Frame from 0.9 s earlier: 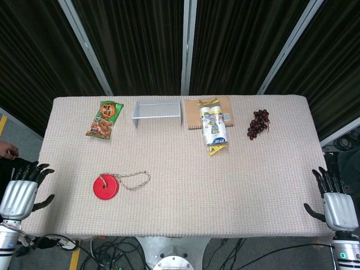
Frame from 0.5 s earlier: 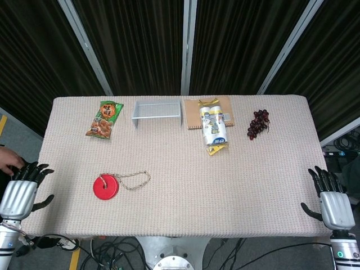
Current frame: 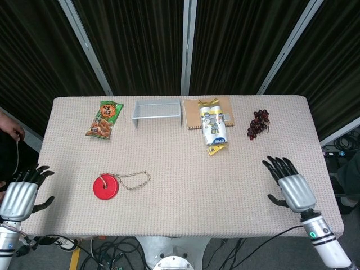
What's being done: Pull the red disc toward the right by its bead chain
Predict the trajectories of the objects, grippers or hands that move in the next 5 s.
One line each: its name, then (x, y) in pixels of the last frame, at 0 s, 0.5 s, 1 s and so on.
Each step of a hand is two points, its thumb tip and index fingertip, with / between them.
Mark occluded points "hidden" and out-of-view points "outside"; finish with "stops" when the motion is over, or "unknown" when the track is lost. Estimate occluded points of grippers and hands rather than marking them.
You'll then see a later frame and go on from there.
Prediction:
red disc with bead chain: (106, 187) (106, 187) (106, 187) (106, 187) (106, 187) (106, 187) (106, 187) (106, 187) (108, 186) (131, 184) (203, 181)
left robot hand: (53, 197)/(54, 173) (50, 197)/(50, 173) (43, 199)/(42, 174) (40, 199)/(38, 174) (37, 199)/(35, 175) (37, 199)/(34, 175) (37, 199)/(34, 175) (38, 200)/(36, 176) (39, 200)/(37, 177) (42, 200)/(42, 177) (49, 201)/(50, 178)
right robot hand: (268, 195)/(263, 161) (208, 192)/(188, 168) (172, 194)/(150, 177) (161, 199)/(140, 184) (158, 199)/(138, 186) (157, 198)/(138, 184) (158, 193)/(140, 179) (160, 186)/(152, 184) (166, 177)/(168, 182) (202, 170)/(200, 173) (281, 172)/(278, 174)
human hand: (19, 140)/(23, 140) (18, 155)/(21, 152) (17, 165)/(20, 162) (17, 148)/(19, 144) (17, 154)/(19, 151) (21, 151)/(23, 147) (22, 154)/(24, 150) (21, 155)/(23, 151) (21, 152)/(23, 149) (20, 155)/(23, 151) (20, 156)/(23, 152)

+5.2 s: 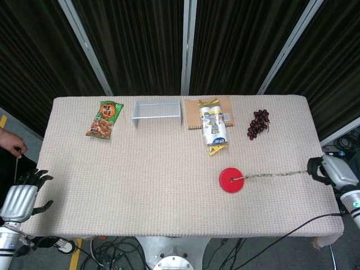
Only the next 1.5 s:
red disc with bead chain: (231, 180) (259, 178) stops
right robot hand: (313, 173)/(310, 174) (326, 172)/(323, 168) (266, 172)/(263, 173) (269, 188)/(255, 154)
human hand: (20, 157)/(23, 152) (22, 157)/(25, 153) (15, 176)/(19, 173) (19, 151)/(21, 149)

